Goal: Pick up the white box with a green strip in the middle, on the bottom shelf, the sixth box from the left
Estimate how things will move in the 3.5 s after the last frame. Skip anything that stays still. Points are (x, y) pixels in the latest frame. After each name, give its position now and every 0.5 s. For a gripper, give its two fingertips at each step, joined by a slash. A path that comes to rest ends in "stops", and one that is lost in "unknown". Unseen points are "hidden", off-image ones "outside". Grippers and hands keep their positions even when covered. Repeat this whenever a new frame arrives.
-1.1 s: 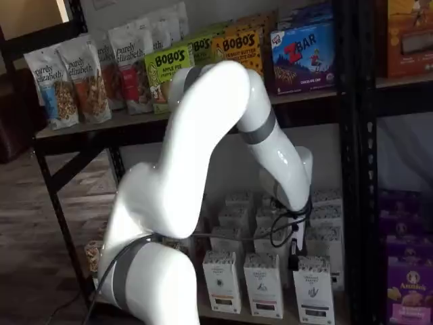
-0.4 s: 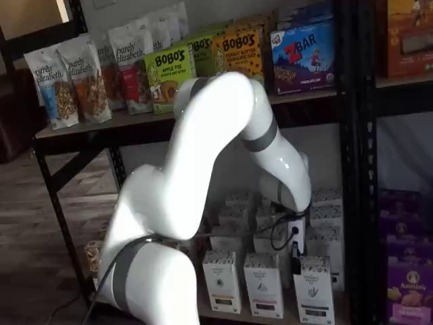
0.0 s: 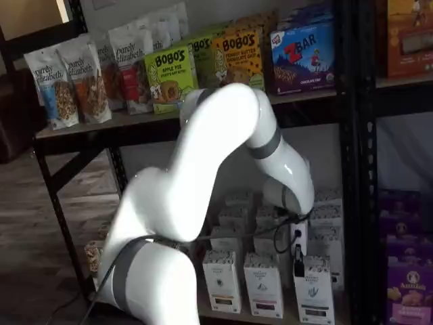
white box with green strip: (314, 291) (314, 291) (314, 291) (314, 291) (314, 291) (312, 293) (304, 296) (300, 299)
gripper: (299, 274)/(300, 251) (302, 278)/(303, 257) (304, 282)/(305, 263) (304, 281)/(305, 266) (305, 280)/(305, 266) (304, 280)/(305, 269) (296, 286)/(297, 274) (285, 287)/(286, 274)

